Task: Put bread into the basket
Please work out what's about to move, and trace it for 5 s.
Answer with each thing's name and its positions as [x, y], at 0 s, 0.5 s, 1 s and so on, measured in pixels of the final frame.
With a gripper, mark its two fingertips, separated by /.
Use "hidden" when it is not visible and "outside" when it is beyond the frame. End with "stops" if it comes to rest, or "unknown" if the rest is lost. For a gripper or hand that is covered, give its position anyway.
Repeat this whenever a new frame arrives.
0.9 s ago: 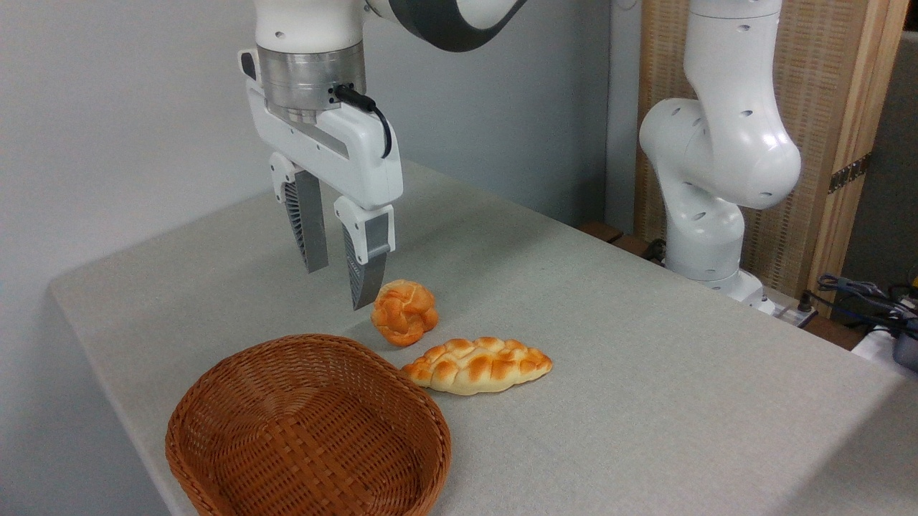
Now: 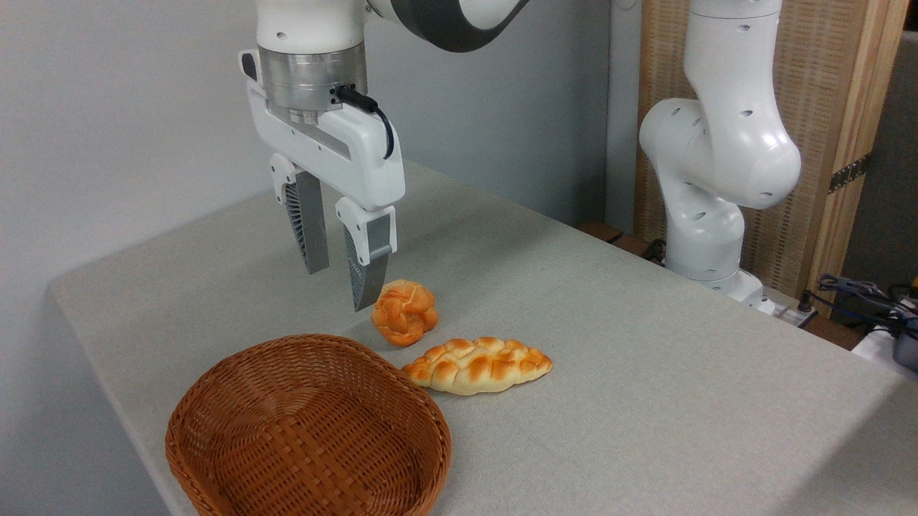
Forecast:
round knotted bread roll: [404, 312] [404, 312] [404, 312] [404, 312] [404, 312] [404, 312] [404, 312] [397, 306] [353, 290] [284, 334] [269, 371]
robot gripper: [320, 271]/[364, 307] [336, 265]/[382, 301] [351, 255]/[397, 290] [363, 258]/[403, 292] [380, 275]/[412, 308] [391, 287]/[413, 320] [399, 298]/[411, 321] [394, 295]/[401, 311] [347, 275]/[358, 291] [278, 316]/[290, 335] [262, 329]/[288, 367]

